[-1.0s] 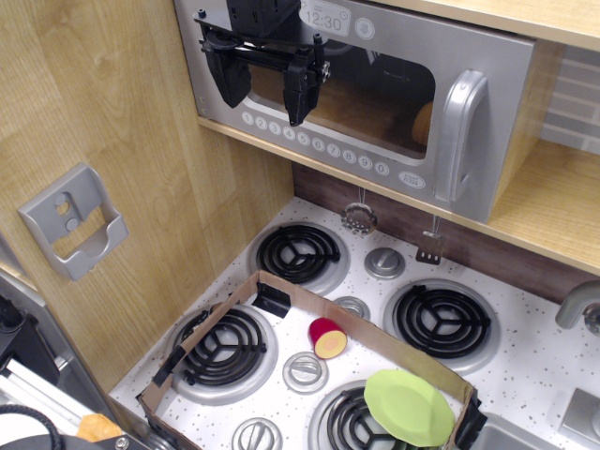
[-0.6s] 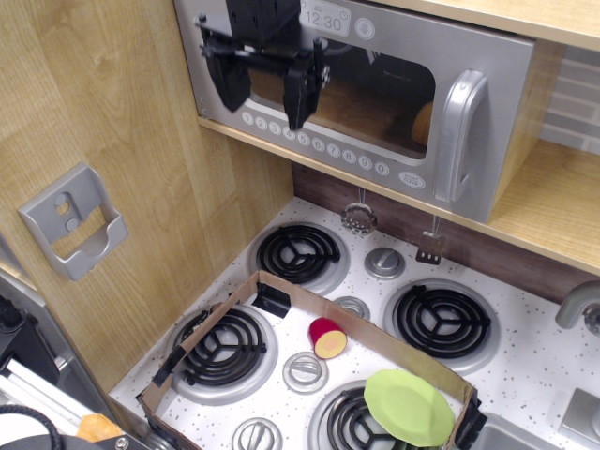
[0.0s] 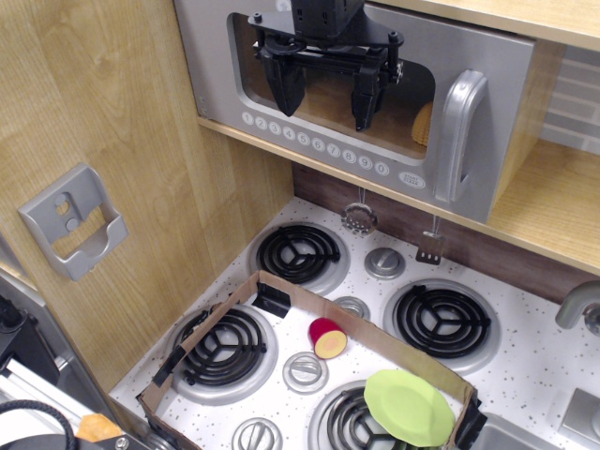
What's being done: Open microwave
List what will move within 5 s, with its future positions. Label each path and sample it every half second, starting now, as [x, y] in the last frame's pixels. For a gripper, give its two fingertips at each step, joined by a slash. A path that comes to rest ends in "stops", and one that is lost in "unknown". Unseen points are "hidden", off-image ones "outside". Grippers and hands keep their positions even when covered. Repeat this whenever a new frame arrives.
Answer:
gray microwave door: [348, 96] [348, 96] [348, 96] [347, 96] [345, 98] [338, 104] [327, 112] [316, 120] [322, 118] [322, 117] [310, 124]
black two-finger gripper: [289, 116]/[361, 130] [345, 122]/[423, 140] [380, 126]/[457, 144] [408, 136]/[466, 150] [423, 147]/[462, 156] [398, 161]/[447, 169] [359, 178]/[427, 185] [320, 194]/[407, 201] [397, 194]/[506, 204] [509, 220]/[584, 231] [479, 223]/[550, 239]

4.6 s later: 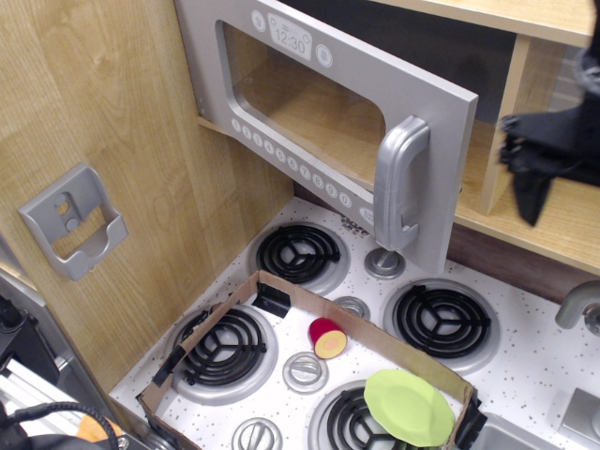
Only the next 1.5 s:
gray microwave door: [322, 117] [307, 125] [292, 133] [279, 140]
black two-finger gripper: [532, 225]/[598, 236] [466, 222]/[537, 240] [401, 220]/[475, 244] [349, 217]/[425, 247]

